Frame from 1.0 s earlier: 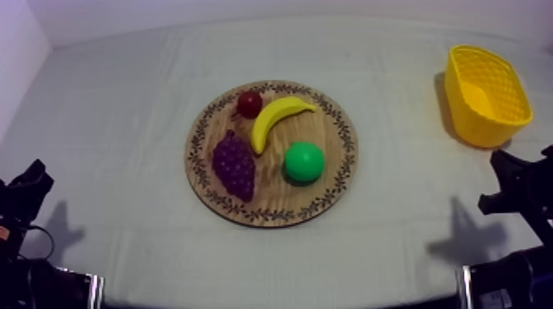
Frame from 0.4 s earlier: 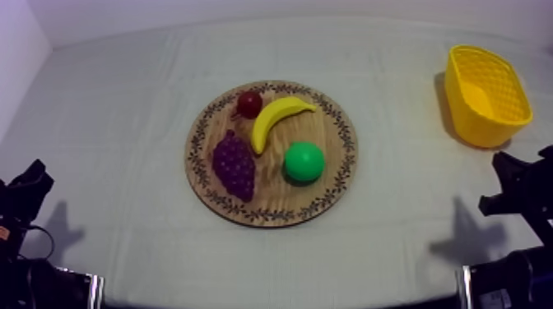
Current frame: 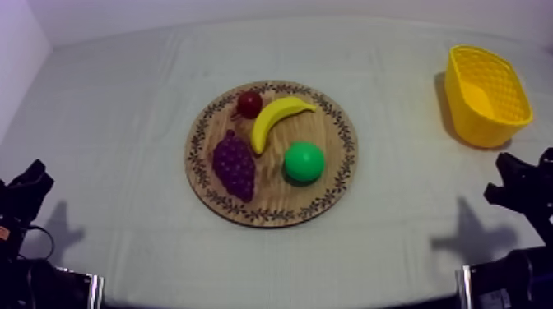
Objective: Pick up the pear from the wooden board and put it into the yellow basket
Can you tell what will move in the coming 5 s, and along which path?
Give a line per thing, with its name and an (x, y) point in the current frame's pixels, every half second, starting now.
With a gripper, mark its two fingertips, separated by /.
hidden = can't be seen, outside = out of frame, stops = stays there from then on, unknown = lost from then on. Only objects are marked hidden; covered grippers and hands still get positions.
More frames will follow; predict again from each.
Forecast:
green pear: (304, 162) (304, 162) (304, 162) (304, 162) (304, 162) (304, 162) (304, 162) (306, 161) (316, 150) (346, 98) (440, 37)
robot's right gripper: (501, 162)/(502, 161) (520, 119)/(521, 119) (493, 42)/(494, 42) (378, 71)/(388, 64) (309, 151)/(344, 126) (294, 167)/(339, 133) (288, 175)/(332, 142) (288, 171)/(330, 141) (294, 166)/(323, 144) (319, 111)/(348, 95) (436, 22)/(469, 26)

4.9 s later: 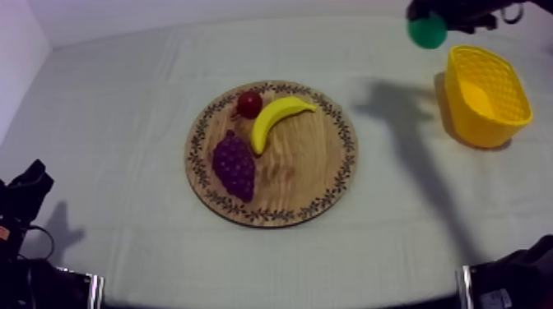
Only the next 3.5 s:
green pear: (427, 29) (494, 66) (470, 91) (480, 106) (490, 121) stops
robot's right gripper: (408, 27)/(442, 27) (478, 58)/(508, 68) (475, 68)/(517, 83) (491, 64)/(509, 70) (522, 73)/(522, 73) (511, 131)/(512, 131) (501, 154)/(502, 154) (500, 160)/(500, 160)

